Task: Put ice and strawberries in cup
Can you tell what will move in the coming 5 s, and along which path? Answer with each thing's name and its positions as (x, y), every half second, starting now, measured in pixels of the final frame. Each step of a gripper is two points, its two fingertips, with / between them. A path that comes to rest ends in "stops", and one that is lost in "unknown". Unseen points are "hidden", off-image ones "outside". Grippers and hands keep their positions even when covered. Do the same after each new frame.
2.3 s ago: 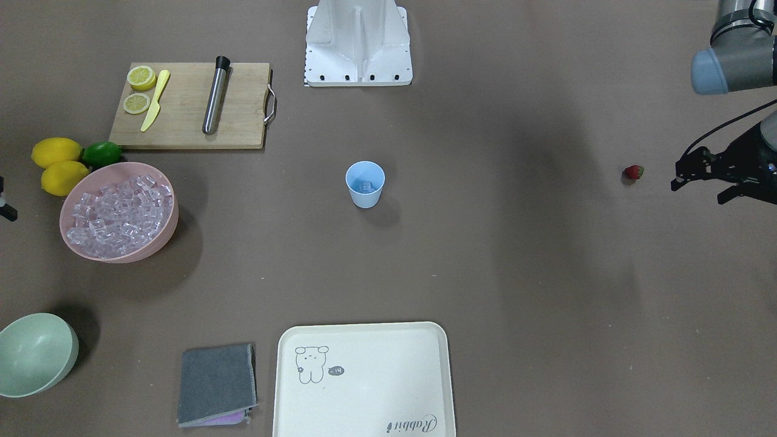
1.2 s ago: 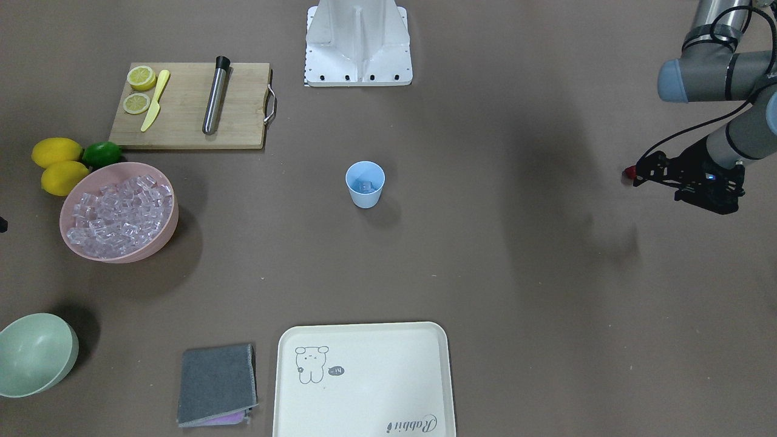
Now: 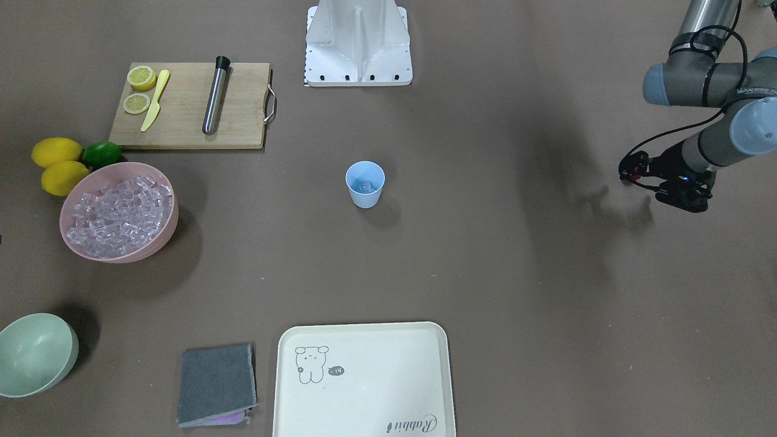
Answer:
red strawberry: (633, 174) (633, 174) (633, 174) (633, 174) (633, 175) (634, 183) (635, 193) (625, 211) (540, 228) (483, 210) (426, 193)
robot's left gripper: (657, 189)/(621, 176) (651, 185)/(618, 173) (652, 180)/(620, 170) (641, 180)/(623, 174) (638, 180)/(625, 175) (636, 184)/(623, 179) (642, 203)/(628, 198) (618, 229)/(603, 221) (544, 236)/(529, 226) (461, 224)/(447, 213) (407, 205)/(394, 192)
robot's right gripper: outside outside outside (2, 240)/outside (2, 242)/outside (4, 243)/outside (12, 241)/outside (13, 241)/outside (0, 247)/outside outside outside

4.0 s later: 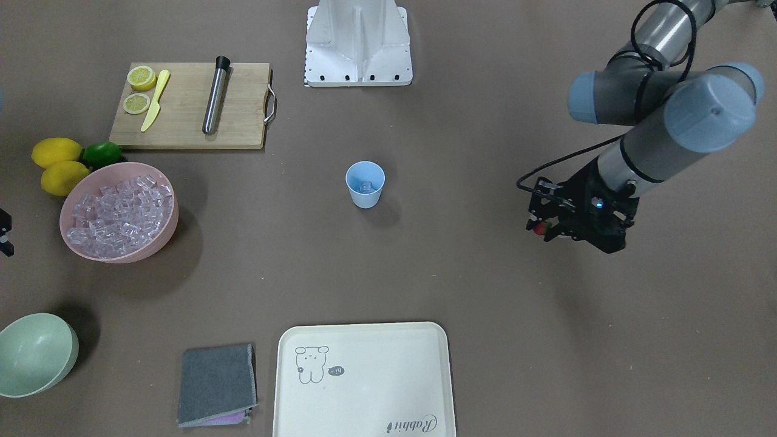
red strawberry: (540, 228) (483, 211) (426, 193) (370, 175) (366, 173) (364, 176) (363, 181) stops
robot's left gripper: (545, 236)/(530, 226) (462, 225)/(448, 213) (407, 205)/(394, 193) (370, 184)/(358, 172) (369, 182)/(358, 170) (373, 182)/(359, 167) (377, 181)/(350, 153) (406, 199)/(371, 165) (465, 224)/(425, 190) (560, 246)/(515, 212) (657, 260)/(604, 230)
robot's right gripper: (0, 247)/outside outside outside outside outside outside outside outside outside outside outside

